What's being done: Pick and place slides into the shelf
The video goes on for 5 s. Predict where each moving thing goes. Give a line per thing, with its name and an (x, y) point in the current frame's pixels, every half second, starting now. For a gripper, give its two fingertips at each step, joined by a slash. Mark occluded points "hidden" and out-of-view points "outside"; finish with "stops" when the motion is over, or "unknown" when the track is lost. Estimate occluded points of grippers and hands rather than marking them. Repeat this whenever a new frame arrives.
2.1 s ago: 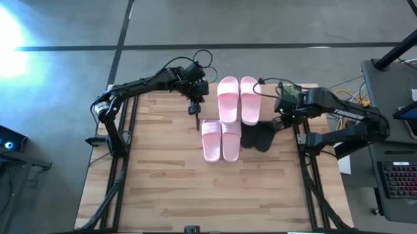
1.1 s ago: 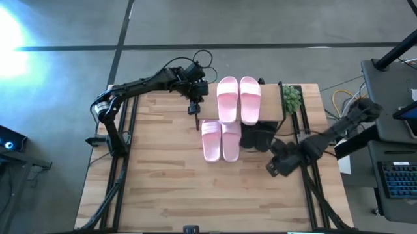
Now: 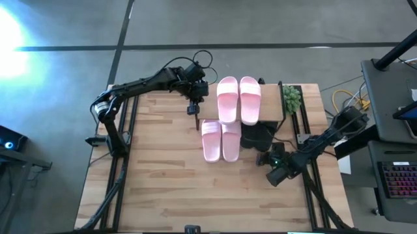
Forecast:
lilac-pink ribbed slide sandal: (211, 140) (211, 140) (211, 140) (211, 140) (211, 140) (211, 140) (211, 140) (211, 140) (211, 140) (211, 136) (211, 126)
lilac-pink ribbed slide sandal: (231, 140) (231, 140) (231, 140) (231, 140) (231, 140) (231, 140) (231, 140) (230, 135) (230, 128) stops
robot's left gripper: (203, 99)/(203, 99) (203, 99)/(203, 99) (203, 99)/(203, 99) (203, 96)/(203, 96) (195, 106)/(195, 106) (185, 134)/(185, 134) (187, 143)/(187, 143) (193, 152)/(193, 152) (206, 167)/(206, 167) (215, 166)/(215, 166) (215, 142)/(215, 142)
robot's right gripper: (262, 154)/(262, 154) (272, 149)/(272, 149) (269, 151)/(270, 151) (256, 158)/(256, 158) (248, 159)/(248, 159) (237, 159)/(237, 159) (229, 169)/(229, 168) (229, 151)/(229, 151) (231, 149)/(231, 149) (241, 150)/(241, 149) (244, 148)/(244, 148)

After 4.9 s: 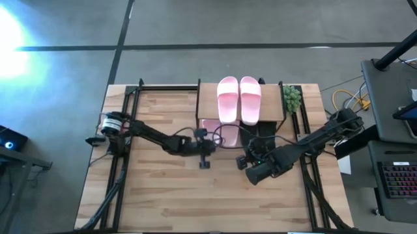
lilac-pink ribbed slide sandal: (211, 129) (210, 115) stops
lilac-pink ribbed slide sandal: (229, 127) (229, 127) (229, 127) (229, 127) (229, 127) (229, 127) (229, 124) (230, 117) (230, 114) stops
robot's left gripper: (217, 148)/(217, 148) (217, 135)/(217, 135) (193, 136)/(193, 136) (192, 112)/(192, 112) (202, 116)/(202, 116) (201, 121)/(201, 121) stops
robot's right gripper: (244, 149)/(244, 148) (245, 151)/(245, 151) (237, 167)/(237, 167) (231, 168)/(231, 168) (230, 165)/(230, 165) (223, 157)/(223, 157) (223, 147)/(223, 147) (224, 136)/(225, 136) (220, 134)/(220, 134) (235, 153)/(235, 153) (244, 151)/(244, 151)

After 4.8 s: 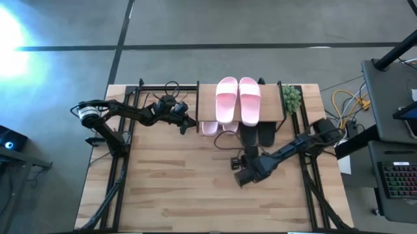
black slide sandal: (249, 126) (249, 121) (249, 117) stops
robot's left gripper: (200, 123)/(200, 123) (200, 123)/(200, 123) (200, 123)/(200, 123) (200, 123)/(200, 123) (200, 123)/(200, 123) (200, 123)/(200, 123) (200, 123)/(200, 123) (200, 123)/(200, 123) (198, 120)/(198, 120) (191, 126)/(191, 126) (225, 140)/(225, 140)
robot's right gripper: (243, 156)/(243, 156) (244, 143)/(244, 143) (241, 137)/(241, 137) (257, 153)/(257, 153) (273, 154)/(274, 154) (270, 148)/(270, 148) (276, 142)/(276, 142) (278, 138)/(278, 138) (275, 143)/(275, 143) (275, 144)/(275, 144) (271, 146)/(271, 146)

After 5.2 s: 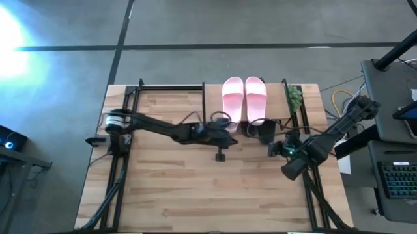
robot's left gripper: (238, 140)/(238, 140) (241, 137)/(241, 137) (253, 134)/(253, 134) (253, 131)/(253, 131) (250, 131)/(250, 131) (247, 128)/(247, 128) (247, 130)/(247, 130) stops
robot's right gripper: (270, 144)/(270, 144) (272, 143)/(273, 143) (279, 141)/(279, 141) (281, 138)/(282, 138) (281, 138)/(281, 138) (279, 146)/(279, 146) (277, 163)/(277, 163) (270, 150)/(270, 150) (269, 146)/(269, 147) (266, 140)/(266, 140) (266, 137)/(266, 137)

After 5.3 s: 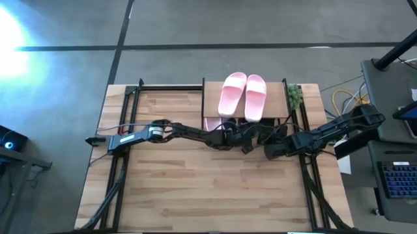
robot's left gripper: (248, 131)/(248, 131) (253, 132)/(253, 132) (244, 147)/(244, 147) (202, 111)/(202, 111) (191, 101)/(191, 101) (195, 101)/(195, 101) (207, 84)/(207, 84) (214, 92)/(214, 92) (219, 95)/(219, 95) (221, 98)/(221, 98) (223, 102)/(223, 102)
robot's right gripper: (265, 136)/(265, 136) (265, 136)/(265, 136) (269, 146)/(269, 146) (266, 141)/(267, 141) (267, 138)/(267, 138) (269, 135)/(269, 135) (259, 120)/(259, 120) (268, 116)/(268, 116) (261, 118)/(261, 118) (256, 123)/(256, 123) (257, 119)/(257, 119)

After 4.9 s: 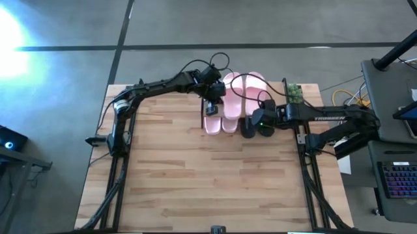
robot's left gripper: (223, 102)/(223, 102) (225, 101)/(225, 101) (224, 98)/(224, 98) (219, 95)/(219, 95) (211, 119)/(211, 119) (197, 122)/(197, 122) (169, 114)/(169, 114) (157, 113)/(157, 113) (155, 115)/(155, 115) (162, 122)/(162, 122) (163, 123)/(163, 123)
robot's right gripper: (257, 120)/(257, 120) (257, 119)/(258, 119) (256, 122)/(257, 122) (256, 121)/(256, 121) (248, 133)/(248, 133) (234, 148)/(234, 148) (262, 130)/(262, 130) (267, 138)/(266, 137) (265, 139)/(265, 139) stops

